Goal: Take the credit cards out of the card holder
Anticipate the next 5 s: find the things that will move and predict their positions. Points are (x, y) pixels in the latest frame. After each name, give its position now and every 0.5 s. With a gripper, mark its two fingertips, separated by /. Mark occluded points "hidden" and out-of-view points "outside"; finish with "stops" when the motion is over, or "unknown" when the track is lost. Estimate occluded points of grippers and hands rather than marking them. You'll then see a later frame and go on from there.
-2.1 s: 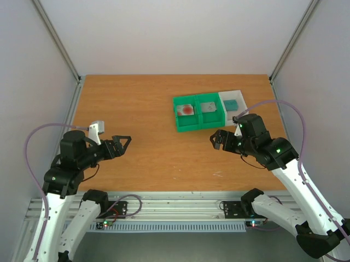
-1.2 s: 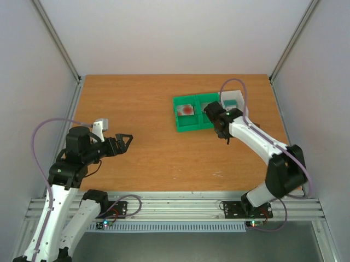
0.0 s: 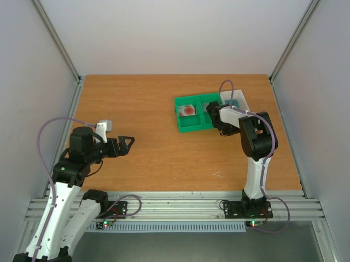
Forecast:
brown leather card holder: hidden hidden hidden hidden hidden (226, 143) (211, 151) (195, 160) (188, 164) stops
robot's left gripper: (116, 141)/(133, 140) (116, 141)/(133, 140) (116, 141)/(133, 140) (116, 141)/(133, 140) (116, 141)/(133, 140) (114, 140)/(132, 140) (114, 141)/(131, 140) (124, 147)/(139, 145) (132, 156)/(145, 152) (131, 157)/(144, 153) (130, 158)/(144, 154)
robot's right gripper: (239, 133)/(245, 129) (240, 140)/(247, 137) (240, 139)/(247, 136) (243, 139)/(245, 138) (239, 139)/(240, 139) (215, 144)/(216, 144) (188, 169)/(188, 168) (192, 167)/(196, 162) (190, 166)/(193, 161) (189, 165)/(192, 160) (187, 163)/(191, 158)

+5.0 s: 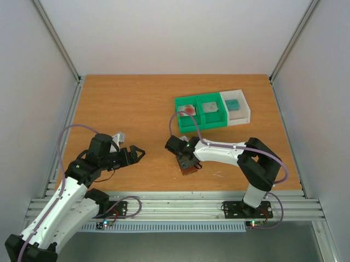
brown leather card holder: (186, 163) (186, 163) (186, 163) (187, 163) (187, 163) (183, 164) (171, 160) (164, 161) (166, 164) (171, 169) (167, 170)
robot's left gripper: (130, 158)/(144, 154) (129, 159)/(144, 154) (130, 160)/(145, 155) (130, 160)/(145, 155) (130, 161)/(145, 156) (135, 161)/(146, 157) (150, 165)/(159, 160) (158, 160)/(162, 158) (156, 161)/(160, 158) (150, 165)/(159, 161) (151, 167)/(160, 163)
robot's right gripper: (187, 163)/(191, 158) (188, 161)/(189, 160) (188, 160)/(188, 160) (186, 162)/(190, 158) (190, 160)/(190, 160) (185, 162)/(185, 162) (171, 158)/(171, 158) (166, 159)/(166, 159) (171, 162)/(171, 162) (178, 165)/(178, 165) (168, 164)/(168, 164)

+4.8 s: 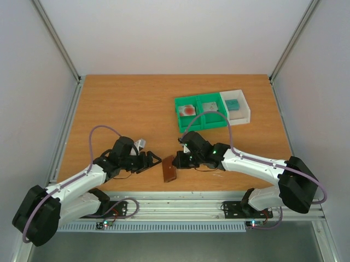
brown leather card holder: (170, 169) (162, 172) (163, 172) (171, 169) (174, 170) (173, 170) (173, 168) (174, 166) (171, 168) (170, 170) (171, 171)
robot's left gripper: (152, 166)/(161, 162) (150, 168)/(159, 164) (148, 169)/(156, 166) (147, 172)/(155, 168) (154, 166)/(161, 163) (155, 166)/(161, 163) (156, 168)/(162, 166) (162, 165)/(162, 165) (158, 165)/(158, 165) (159, 167)/(159, 167) (158, 167)/(159, 167)
robot's right gripper: (172, 165)/(172, 165) (165, 164)/(165, 164) (177, 164)/(177, 164) (193, 168)/(193, 168) (194, 169)/(194, 169) (195, 170)/(195, 170) (195, 170)/(195, 170) (193, 170)/(197, 169) (179, 164)/(188, 159) (163, 164)/(174, 159) (164, 164)/(174, 160)

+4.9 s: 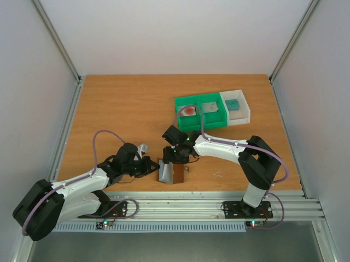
robot's left gripper: (159, 167)/(159, 167) (158, 167)/(158, 167) (158, 166)/(158, 166) (157, 166)/(157, 166) (156, 167)/(156, 167) (146, 170)/(153, 167) (153, 168)/(156, 167) (153, 173)/(154, 173) stops
robot's right gripper: (164, 164)/(173, 160) (181, 169)/(188, 166) (171, 163)/(176, 160) (157, 167)/(159, 166) (173, 172)/(175, 171) (173, 170)/(175, 169) (169, 170)/(171, 169) (166, 171)/(168, 171) (165, 173)/(167, 172) (166, 172)/(166, 172) (168, 170)/(168, 170)

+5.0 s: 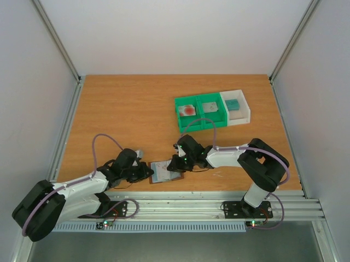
white patterned credit card: (162, 171) (163, 170) (164, 168) (171, 166) (173, 163) (168, 156) (162, 151) (162, 155) (164, 163) (165, 167) (169, 160)
robot's left gripper: (152, 173)/(153, 173) (151, 174)/(152, 173) (151, 174)/(152, 173) (151, 173)/(152, 173) (148, 171)/(155, 168) (151, 162)/(157, 158) (156, 156)/(157, 154) (158, 156)/(158, 156) (159, 165)/(159, 165) (160, 170)/(160, 170) (156, 167)/(160, 169)
robot's right gripper: (168, 171)/(168, 170) (166, 171)/(167, 171) (168, 167)/(168, 167) (174, 165)/(174, 165) (176, 163)/(176, 163) (171, 154)/(171, 154) (167, 152)/(167, 152) (169, 157)/(171, 155) (176, 156)/(178, 150) (175, 164)/(176, 158) (176, 161)/(176, 161)

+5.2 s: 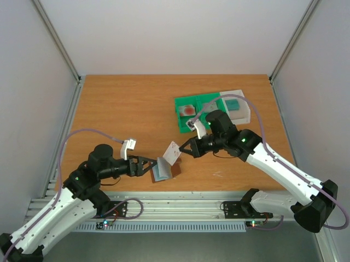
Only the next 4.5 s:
white patterned credit card: (172, 153) (206, 114) (216, 100) (211, 101) (209, 104) (209, 106) (209, 106) hidden (209, 106) (209, 106)
robot's left gripper: (147, 161)/(156, 163) (139, 164)/(154, 164) (139, 166)/(154, 165) (138, 163)/(154, 162) (138, 163)/(154, 162) (138, 164)/(153, 163) (143, 168)/(156, 165) (145, 171)/(155, 165) (147, 170)/(156, 164) (151, 171)/(159, 165)
robot's right gripper: (180, 151)/(180, 151) (212, 111)/(212, 111) (219, 96)/(219, 96) (211, 100)/(211, 100) (209, 101)/(211, 101) (212, 101)/(214, 101) (211, 98)/(216, 98) (186, 131)/(194, 129) (169, 158)/(176, 155) (177, 170)/(179, 168)

